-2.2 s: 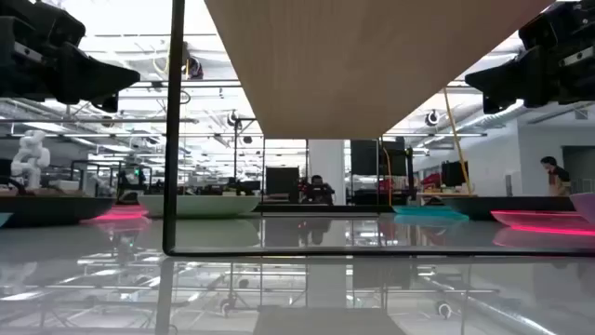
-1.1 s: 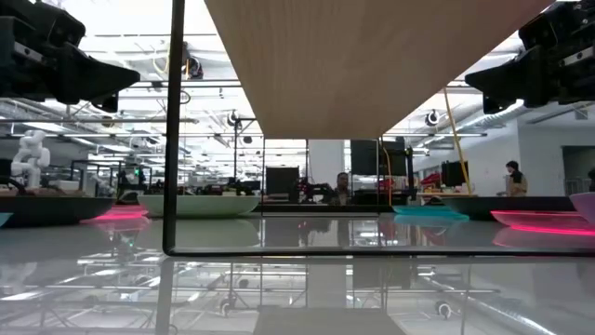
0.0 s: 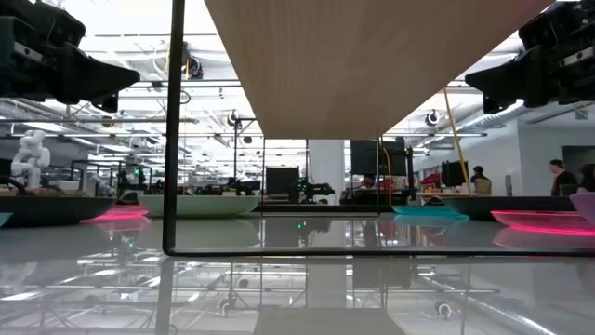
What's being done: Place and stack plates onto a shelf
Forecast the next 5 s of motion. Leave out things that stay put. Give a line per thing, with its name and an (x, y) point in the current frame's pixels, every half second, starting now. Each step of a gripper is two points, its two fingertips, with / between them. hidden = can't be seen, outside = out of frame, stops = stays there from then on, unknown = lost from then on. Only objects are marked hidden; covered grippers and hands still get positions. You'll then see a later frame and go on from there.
robot's left gripper: (138, 78)/(138, 78) (138, 78)/(138, 78) (138, 78)/(138, 77) (138, 78)/(138, 77) (138, 78)/(138, 78) (138, 78)/(138, 77) (138, 78)/(138, 78) (138, 76)/(138, 76) (138, 75)/(138, 75) outside outside
robot's right gripper: (461, 95)/(461, 95) (461, 95)/(461, 95) (461, 95)/(461, 95) (461, 95)/(461, 95) (459, 91)/(458, 91) (452, 55)/(452, 55) outside outside (420, 6)/(420, 6) (443, 34)/(443, 34) (461, 83)/(461, 83)

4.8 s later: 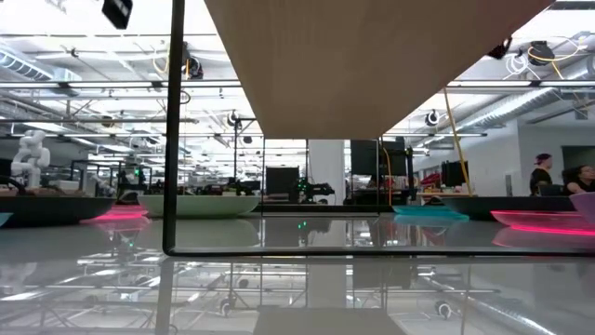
black plate: (509, 207) (509, 207) (509, 207) (509, 207) (509, 207) (509, 207) (509, 207) (509, 206) (505, 194) (497, 159) (459, 118)
robot's left gripper: outside outside (218, 11)/(217, 11) (219, 37)/(219, 37) (225, 28)/(225, 27) stops
robot's right gripper: (450, 56)/(450, 56) (467, 125)/(467, 125) (471, 163)/(471, 163) (451, 177)/(454, 179) (445, 180)/(454, 183) (456, 205)/(465, 204) (460, 213)/(469, 211) (470, 210)/(471, 210) (472, 189)/(473, 189) (468, 151)/(469, 151) (442, 112)/(442, 112)

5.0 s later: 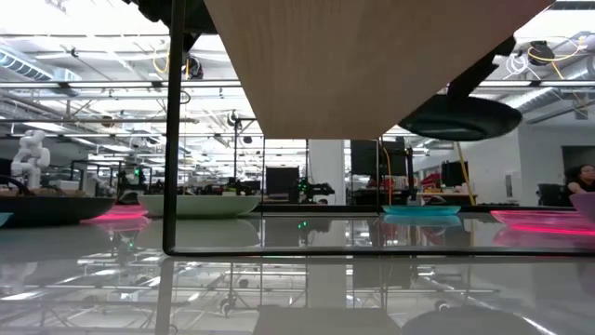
black plate: (459, 118) (441, 95) hidden hidden hidden hidden hidden hidden hidden hidden hidden
robot's left gripper: (227, 30)/(227, 30) (228, 27)/(228, 27) (230, 28)/(230, 28) (222, 19)/(221, 19) (212, 7)/(212, 7) stops
robot's right gripper: (442, 112)/(442, 112) (426, 91)/(426, 91) (377, 60)/(377, 60) (351, 74)/(351, 74) (346, 90)/(346, 90) (360, 102)/(360, 101) (366, 106)/(364, 104) (369, 105)/(365, 102) (378, 100)/(374, 97) (376, 97)/(371, 92) (378, 95)/(365, 84)

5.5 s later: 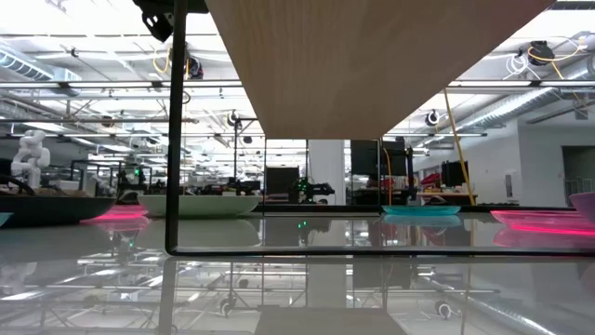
translucent teal plate: (3, 219) (3, 219) (3, 219) (3, 219) (3, 219) (3, 219) (3, 219) (3, 219) (3, 219) (7, 221) (15, 224)
robot's left gripper: (212, 8)/(212, 7) (211, 10)/(211, 10) (186, 40)/(186, 40) (169, 61)/(168, 61) (2, 9)/(2, 8) outside outside outside outside outside outside
robot's right gripper: (384, 63)/(370, 53) outside outside outside outside/(424, 0) outside stops

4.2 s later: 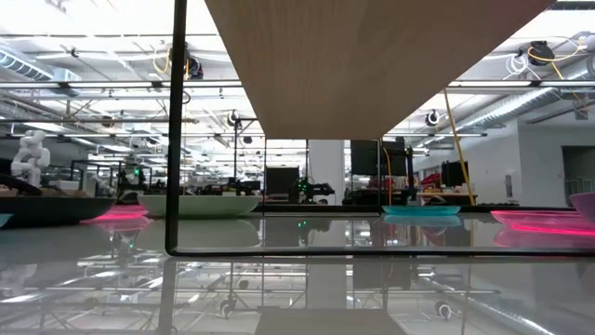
translucent teal plate: (3, 219) (10, 222) (18, 225) (26, 217) (39, 159) (59, 60) (96, 24) (160, 20) (200, 2) (204, 1) hidden

